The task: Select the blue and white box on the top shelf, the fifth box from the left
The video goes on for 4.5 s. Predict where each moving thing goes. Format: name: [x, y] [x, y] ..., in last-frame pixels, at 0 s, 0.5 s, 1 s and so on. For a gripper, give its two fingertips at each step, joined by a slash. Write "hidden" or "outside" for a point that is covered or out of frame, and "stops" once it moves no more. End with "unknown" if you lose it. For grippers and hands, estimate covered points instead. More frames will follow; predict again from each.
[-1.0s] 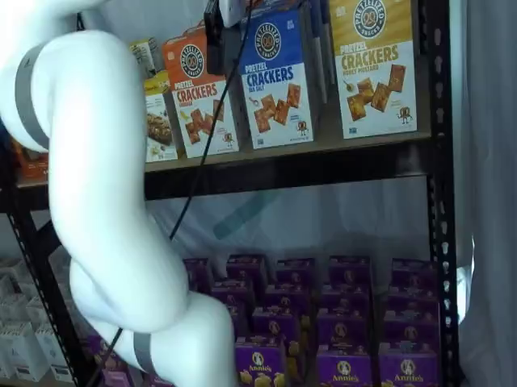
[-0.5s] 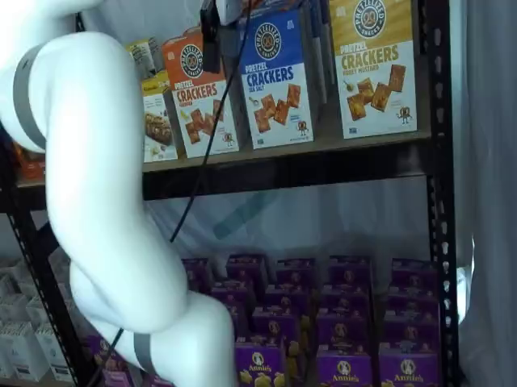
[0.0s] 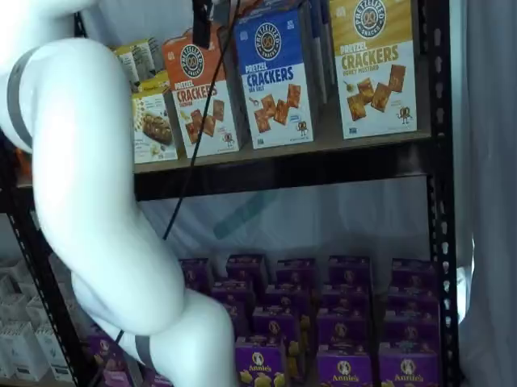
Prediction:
blue and white cracker box: [276, 77] [276, 77] [276, 77] [276, 77] [276, 77] [275, 78] [274, 79] [272, 80] [267, 79] [262, 79]
robot gripper: [200, 48]/[220, 33] [216, 39]/[233, 25] [231, 30]/[246, 18] [247, 37]/[259, 24] [257, 43]/[267, 30] [259, 47]/[269, 35] [257, 53]/[266, 42] [257, 55]/[265, 45] [251, 53]/[260, 43] [246, 51]/[255, 41]

